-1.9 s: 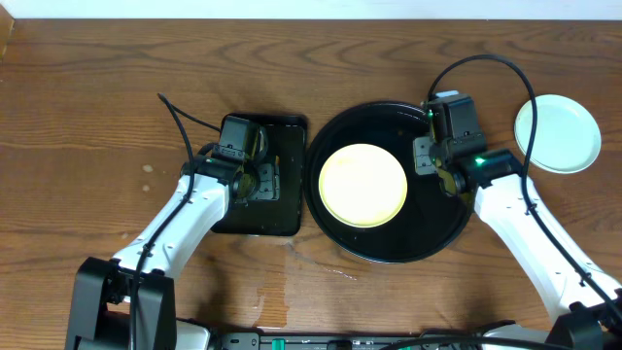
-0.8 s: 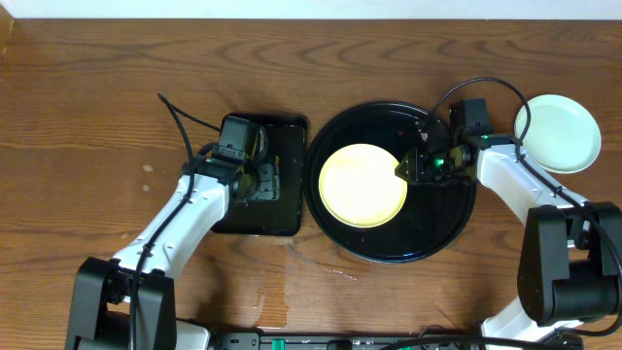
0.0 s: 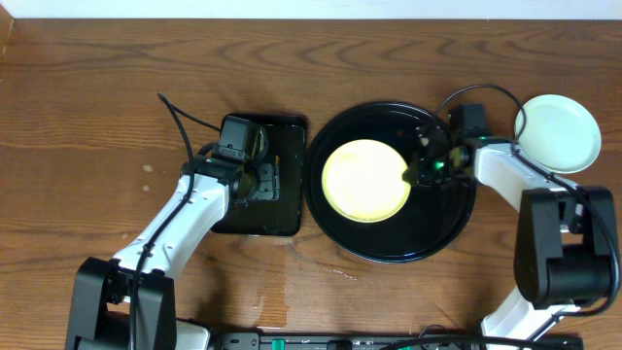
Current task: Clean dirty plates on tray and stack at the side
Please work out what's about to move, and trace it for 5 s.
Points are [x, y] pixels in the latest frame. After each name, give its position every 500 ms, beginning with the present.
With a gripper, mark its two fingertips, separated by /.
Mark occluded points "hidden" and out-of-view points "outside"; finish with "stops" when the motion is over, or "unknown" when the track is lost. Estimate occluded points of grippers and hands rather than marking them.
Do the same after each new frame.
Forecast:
yellow plate: [366, 181] [389, 156] [399, 155] [395, 146] [396, 135] [444, 122] [513, 106] [552, 109] [575, 120] [561, 129] [559, 132]
robot's right gripper: [405, 176]/[405, 176] [440, 140]/[440, 140] [444, 133]/[444, 133] [412, 123]/[412, 123] [417, 109]/[417, 109] [435, 105]/[435, 105] [549, 105]/[549, 105] outside outside [563, 135]/[577, 148] [467, 139]/[507, 151]

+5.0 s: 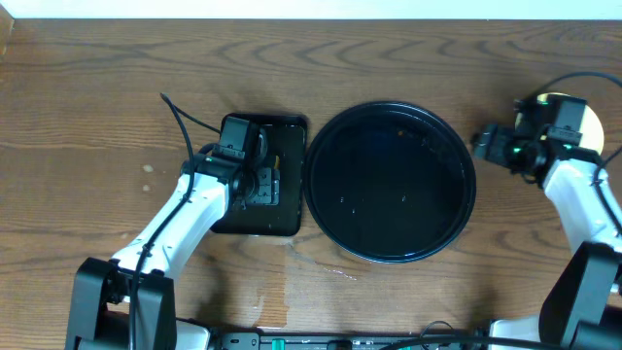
robot's left gripper: [239, 190]/[273, 190] [223, 189]/[263, 187] [205, 201]/[248, 200] [197, 209]/[242, 208] stops
robot's right gripper: [467, 139]/[507, 151] [437, 167]/[485, 168] [449, 179]/[502, 178] [451, 197]/[505, 196] [451, 197]/[504, 197] [461, 180]/[519, 178] [475, 180]/[538, 176] [456, 200]/[510, 197] stops

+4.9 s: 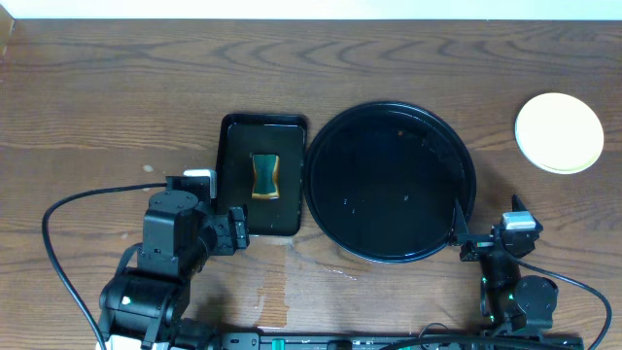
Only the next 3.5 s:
robot's left gripper: [197, 209]/[242, 208] [178, 209]/[222, 203] [170, 196]/[214, 191] [174, 201]/[218, 198] stops

